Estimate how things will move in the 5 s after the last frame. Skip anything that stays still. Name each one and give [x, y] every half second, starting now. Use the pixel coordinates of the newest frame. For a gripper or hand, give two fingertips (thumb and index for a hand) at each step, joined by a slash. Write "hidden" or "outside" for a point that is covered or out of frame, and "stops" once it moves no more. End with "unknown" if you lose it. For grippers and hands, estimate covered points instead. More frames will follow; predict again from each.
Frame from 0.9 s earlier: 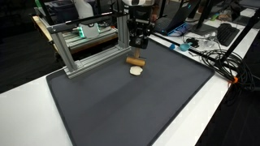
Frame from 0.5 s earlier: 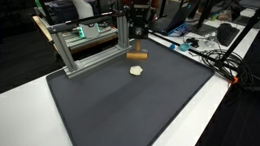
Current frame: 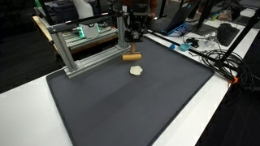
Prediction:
wooden dough roller: [132, 54] [135, 54] [138, 56] [138, 59] [138, 62] [141, 64] [146, 62] [146, 53] [136, 38] [120, 26] [117, 31]
human hand: [151, 17]/[152, 19] [151, 17]/[152, 19] [151, 17]/[152, 19] [151, 17]/[152, 19] [151, 17]/[152, 19] [151, 17]/[152, 19] [151, 17]/[152, 19] [151, 18]/[152, 20] [147, 20]/[148, 22] [147, 15]/[149, 18] [146, 14]/[148, 17]
gripper: [130, 36]/[138, 36] [134, 33]/[142, 33] [140, 35]/[146, 33] [138, 41]/[143, 39] [138, 46]/[143, 43] [144, 48]/[148, 44] [147, 49]/[151, 45] [148, 34]/[153, 30] [129, 13]/[136, 10] [111, 0]/outside [108, 9]/[115, 7]

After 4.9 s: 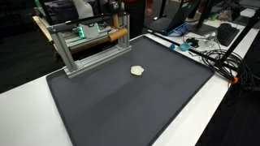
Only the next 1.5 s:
wooden dough roller: [117, 31] [114, 31] [112, 30] [111, 32]
gripper: [109, 8]/[116, 5] [106, 10]/[113, 8] [103, 8]/[111, 6] [97, 4]/outside

